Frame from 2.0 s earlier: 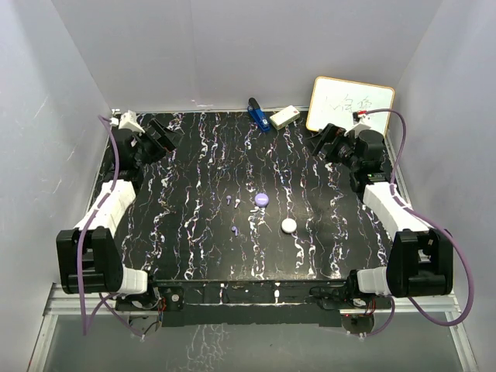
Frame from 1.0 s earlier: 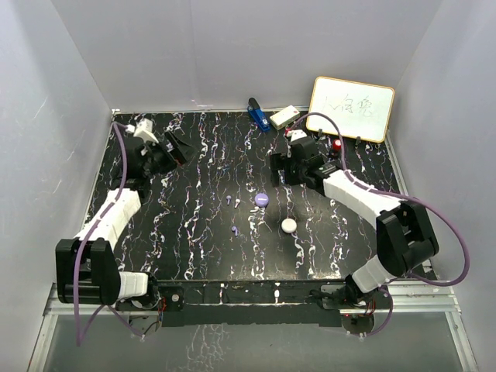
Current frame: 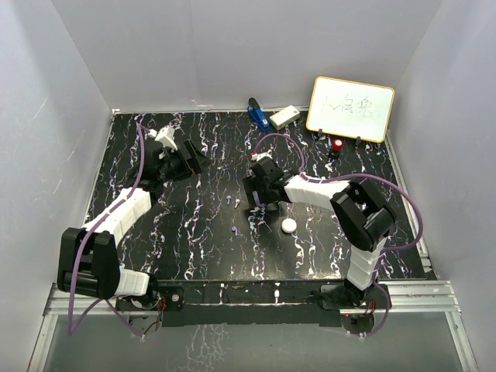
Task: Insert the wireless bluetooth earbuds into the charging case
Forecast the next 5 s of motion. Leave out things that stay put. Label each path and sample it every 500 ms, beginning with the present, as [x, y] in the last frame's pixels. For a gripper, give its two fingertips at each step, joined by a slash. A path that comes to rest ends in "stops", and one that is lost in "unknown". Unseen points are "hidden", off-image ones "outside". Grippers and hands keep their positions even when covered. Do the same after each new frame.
purple charging case: [262, 200] hidden hidden hidden [232, 177] hidden hidden hidden hidden [235, 170] [237, 170]
robot's left gripper: [194, 168]/[213, 161] [195, 171]/[213, 164] [201, 170]/[217, 164] [214, 176]/[225, 170] [220, 169]/[227, 165] [228, 170]/[233, 166] [232, 169]/[236, 167] [232, 169]/[235, 167] [231, 169]/[234, 168] [233, 165]/[235, 164] [235, 165]/[237, 163]
robot's right gripper: [252, 203]/[274, 196] [256, 201]/[270, 197] [252, 196]/[264, 191] [232, 177]/[242, 168] [228, 182]/[236, 172] [227, 181]/[236, 171] [226, 178]/[235, 168] [226, 178]/[235, 169] [224, 179]/[241, 164] [254, 154]/[279, 146] [250, 168]/[273, 161]

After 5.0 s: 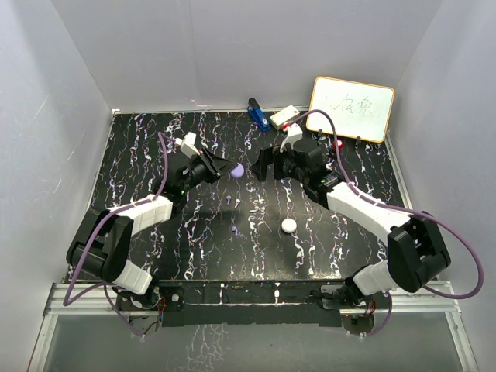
purple charging case: [237, 170] [239, 168] [238, 168] [238, 169] [237, 170] [238, 170] [225, 168] [213, 166] [203, 164] stops
robot's left gripper: [235, 165]/[237, 163] [237, 164]/[239, 162] [237, 162]/[239, 161] [236, 165]/[238, 163] [236, 165]/[238, 163] [237, 164]/[239, 163] [237, 163]/[239, 161] [209, 156]/[210, 153] [199, 158]/[198, 155] stops
robot's right gripper: [250, 167]/[273, 161] [244, 175]/[266, 169] [240, 177]/[261, 171] [242, 172]/[264, 165] [243, 171]/[266, 165] [242, 175]/[265, 170] [241, 174]/[263, 169] [237, 187]/[255, 181] [222, 195]/[234, 192] [225, 198]/[235, 196] [226, 199]/[234, 198]

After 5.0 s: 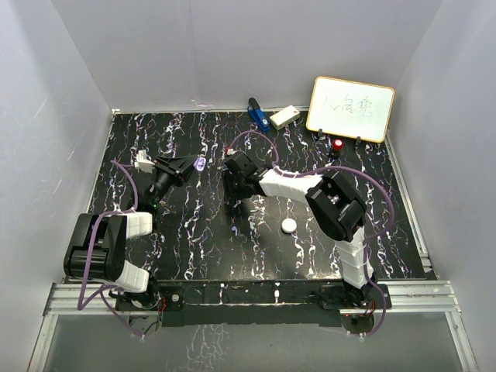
purple charging case: [200, 164] [200, 164] [200, 166] [202, 167] [210, 165] [224, 167] [227, 166] stops
robot's left gripper: [197, 158]/[196, 156] [197, 159]/[196, 156] [197, 161]/[196, 158] [199, 162]/[198, 159] [205, 159]/[204, 156] [223, 163]/[222, 160] [228, 161]/[227, 158] [229, 162]/[228, 159] stops
robot's right gripper: [226, 200]/[234, 198] [226, 199]/[232, 199] [228, 199]/[230, 199] [236, 196]/[238, 195] [238, 166]/[239, 165] [231, 161]/[232, 160] [231, 163]/[232, 162] stops

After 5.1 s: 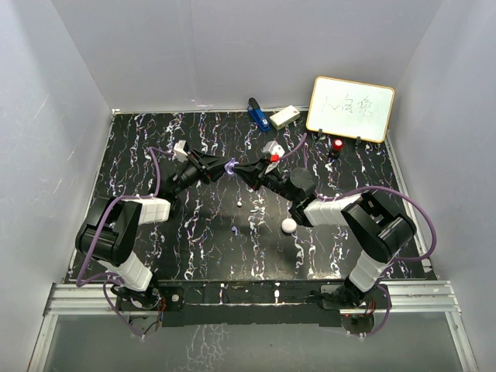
purple charging case: [230, 167] [231, 166] [222, 160] [208, 160] [205, 162] [203, 163] [202, 163] stops
purple earbud: [233, 164] [233, 164] [225, 158] [210, 158] [207, 160] [206, 160] [204, 161] stops
robot's left gripper: [232, 162]/[231, 158] [232, 161]/[232, 158] [223, 155]/[223, 152] [209, 157]/[208, 154] [203, 156]/[201, 153] [202, 157]/[200, 154] [201, 158]/[199, 155] stops
robot's right gripper: [232, 167]/[234, 165] [232, 172]/[238, 164] [238, 163]/[247, 155] [241, 207]/[249, 201] [233, 236]/[242, 229] [231, 231]/[241, 224] [229, 230]/[237, 224] [229, 230]/[236, 225] [231, 230]/[236, 225] [233, 228]/[236, 226] [233, 211]/[236, 208]

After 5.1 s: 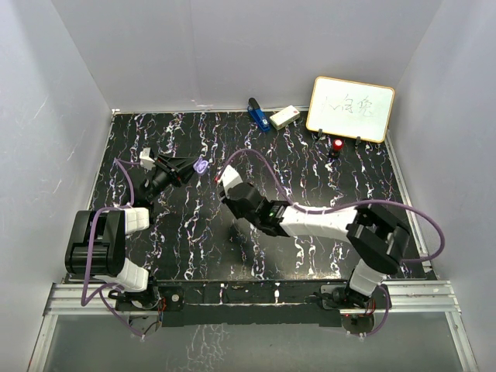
purple charging case: [201, 166] [204, 162] [217, 163] [223, 163] [224, 162] stops
purple earbud: [203, 164] [206, 160] [219, 161] [225, 161] stops
robot's left gripper: [199, 161]/[198, 158] [204, 157]/[203, 154] [219, 160]/[218, 156] [222, 157]/[221, 153] [225, 158]/[225, 154] stops
robot's right gripper: [230, 200]/[233, 198] [240, 149]/[243, 146] [230, 148]/[234, 145] [230, 153]/[233, 149] [230, 154]/[232, 150] [229, 155]/[232, 151] stops

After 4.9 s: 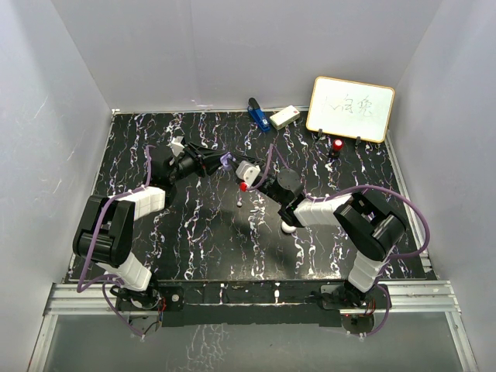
robot's right gripper: [227, 157]/[230, 153] [227, 156]/[230, 152] [228, 157]/[230, 153] [228, 157]/[230, 153] [228, 156]/[231, 152] [228, 157]/[232, 152] [228, 158]/[232, 152] [226, 160]/[233, 150] [239, 142]/[254, 130] [233, 161]/[252, 150] [229, 176]/[246, 167]

